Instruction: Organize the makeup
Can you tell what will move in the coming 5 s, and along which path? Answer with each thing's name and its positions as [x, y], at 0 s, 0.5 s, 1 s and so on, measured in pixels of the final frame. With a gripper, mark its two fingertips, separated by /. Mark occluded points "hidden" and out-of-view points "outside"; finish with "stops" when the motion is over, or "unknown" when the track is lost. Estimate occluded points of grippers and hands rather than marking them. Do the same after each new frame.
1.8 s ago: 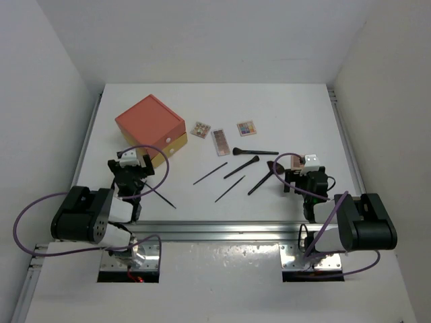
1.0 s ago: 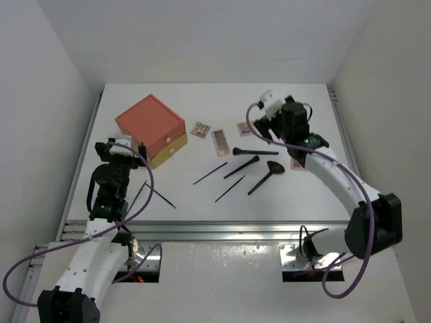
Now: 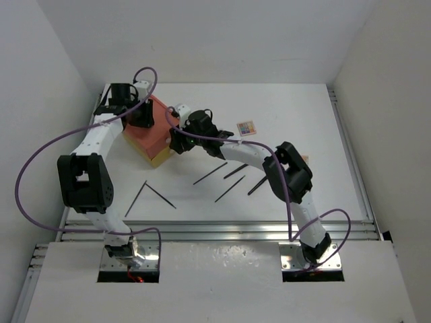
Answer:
red drawer with white knob: [154, 129] [153, 129] [153, 129] [156, 133] [166, 142] [170, 145] [170, 145] [171, 144] stops
thin black makeup brush: [135, 199] [135, 199] [135, 199] [135, 199] [135, 199] [135, 199] [135, 199] [135, 199] [135, 198] [127, 189] [124, 172]
thin black makeup brush: [161, 196] [161, 196] [161, 196] [161, 196] [161, 196] [161, 196] [161, 196] [161, 196] [161, 196] [165, 199] [168, 201]
robot's left gripper: [147, 121]/[154, 123] [147, 120]/[155, 121] [147, 119]/[154, 121] [147, 119]/[154, 121] [148, 119]/[155, 120] [142, 105]/[154, 110] [134, 175]/[147, 184] [136, 193]/[144, 200] [136, 193]/[140, 195] [137, 196]/[137, 196] [127, 172]/[127, 172]
robot's right gripper: [170, 146]/[178, 139] [163, 142]/[170, 137] [164, 140]/[169, 137] [166, 140]/[168, 139] [183, 161]/[185, 159] [182, 174]/[193, 158] [217, 160]/[230, 147] [223, 159]/[237, 147] [224, 150]/[239, 137] stops

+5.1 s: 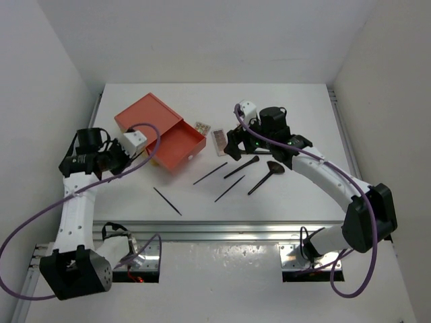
thin black makeup brush: [129, 162] [161, 146] [179, 145] [183, 152] [185, 152] [185, 152] [185, 152] hidden hidden hidden hidden
thin black makeup brush: [168, 201] [168, 201] [168, 201] [168, 201] [168, 201] [168, 202] [176, 190] [190, 154] [188, 138] [184, 144] [186, 149]
robot's left gripper: [132, 164]/[132, 164] [179, 140]/[179, 140] [175, 132]/[184, 139] [173, 138]/[174, 146] [174, 199]/[169, 206] [172, 203]/[167, 208] [173, 204]/[173, 204] [197, 149]/[197, 149] [191, 134]/[191, 134] [175, 138]/[183, 142] [169, 121]/[185, 132]
robot's right gripper: [225, 149]/[240, 136] [224, 150]/[239, 137] [229, 155]/[245, 142] [242, 155]/[262, 146] [249, 166]/[270, 158] [253, 172]/[274, 164] [255, 170]/[277, 162] [267, 166]/[290, 166] [265, 162]/[288, 164] [263, 167]/[286, 169] [259, 174]/[278, 180]

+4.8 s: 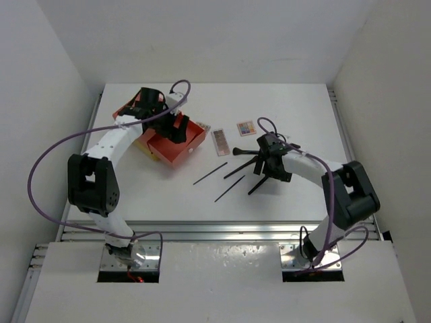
black fan brush: [267, 176] [268, 178] [257, 162] [223, 118] [204, 113] [196, 112] [185, 124] [177, 137] stops
robot's left gripper: [170, 130]/[186, 140] [170, 106]/[185, 121] [190, 105]/[199, 123] [209, 115]/[216, 131] [209, 127]/[212, 131] [196, 124]/[198, 126] [177, 139]/[179, 140] [172, 138]/[180, 145] [174, 125]/[182, 133] [203, 135]/[206, 143] [215, 168]/[218, 173]
robot's right gripper: [261, 174]/[281, 179] [265, 175]/[270, 177] [269, 168]/[270, 168] [219, 115]/[220, 115] [205, 111]/[206, 111] [204, 115]/[216, 117] [224, 130]/[241, 128] [226, 136]/[244, 133] [236, 132]/[256, 126] [255, 158]/[270, 154] [270, 153]/[286, 152]

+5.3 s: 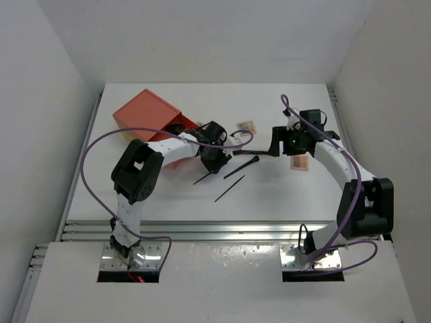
thin black makeup brush: [210, 173] [210, 172] [210, 173] [207, 130] [184, 134] [181, 146] [185, 149] hidden hidden hidden hidden
robot's left gripper: [214, 168]/[218, 173] [217, 171]/[217, 171] [217, 172]/[217, 172] [226, 125]/[226, 125] [180, 128]/[180, 128] [176, 130]/[184, 136] [221, 109]/[227, 119] [243, 155]/[246, 161] [244, 160]/[247, 166] [242, 162]/[245, 167] [244, 164]/[244, 164]
robot's right gripper: [269, 153]/[285, 151] [268, 152]/[285, 151] [269, 149]/[286, 147] [267, 144]/[284, 142] [265, 142]/[281, 141] [262, 143]/[281, 140] [270, 137]/[290, 137] [289, 161]/[311, 165] [295, 167]/[317, 171] stops

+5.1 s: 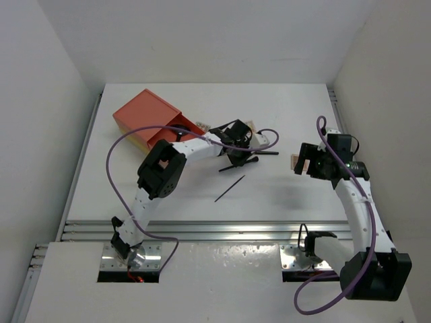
medium black makeup brush: [239, 164] [217, 136] [187, 122] [178, 141] [181, 144] [185, 145] [187, 146] [187, 146] hidden [187, 146] [187, 146]
thin black makeup brush: [230, 188] [230, 188] [230, 188] [230, 188] [230, 188] [230, 188] [230, 188] [228, 185] [226, 156] [197, 114] [177, 141]
robot's left gripper: [243, 164]/[243, 164] [238, 113]/[238, 113] [189, 132]/[189, 132] [179, 133]/[186, 137] [205, 103]/[213, 113] [244, 159]/[250, 172] [231, 177]/[237, 189] [236, 182]/[236, 182] [246, 137]/[246, 137] [201, 111]/[201, 111] [179, 132]/[181, 133]
robot's right gripper: [296, 169]/[318, 173] [286, 164]/[306, 169] [275, 159]/[295, 161] [276, 156]/[297, 158] [275, 156]/[296, 158] [285, 165]/[307, 167] [287, 177]/[310, 179] [288, 180]/[311, 181] [287, 173]/[309, 175] [271, 155]/[291, 157] [267, 149]/[288, 151]

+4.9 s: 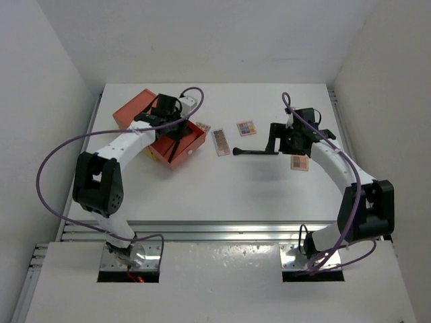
thin black makeup brush: [176, 140] [181, 146] hidden hidden hidden hidden [185, 149] stops
large black powder brush: [255, 152] [255, 152] [255, 152] [255, 152] [255, 153] [258, 146] [221, 78] [177, 119] [174, 133] [173, 139] [173, 141]
robot's left gripper: [182, 134]/[182, 134] [178, 113]/[188, 120] [256, 120]/[261, 135] [255, 139]/[261, 152] [257, 155]/[257, 156] [260, 149]/[260, 149] [224, 80]/[225, 80] [178, 119]/[179, 120] [175, 133]/[176, 134] [170, 138]/[180, 142] [162, 107]/[166, 108]
robot's right gripper: [267, 150]/[287, 151] [267, 143]/[289, 143] [287, 152]/[311, 156] [298, 170]/[324, 173] [299, 171]/[325, 174] [300, 168]/[326, 171] [278, 160]/[302, 159] [247, 154]/[268, 150] [244, 156]/[265, 152] [242, 161]/[265, 155] [218, 149]/[220, 149]

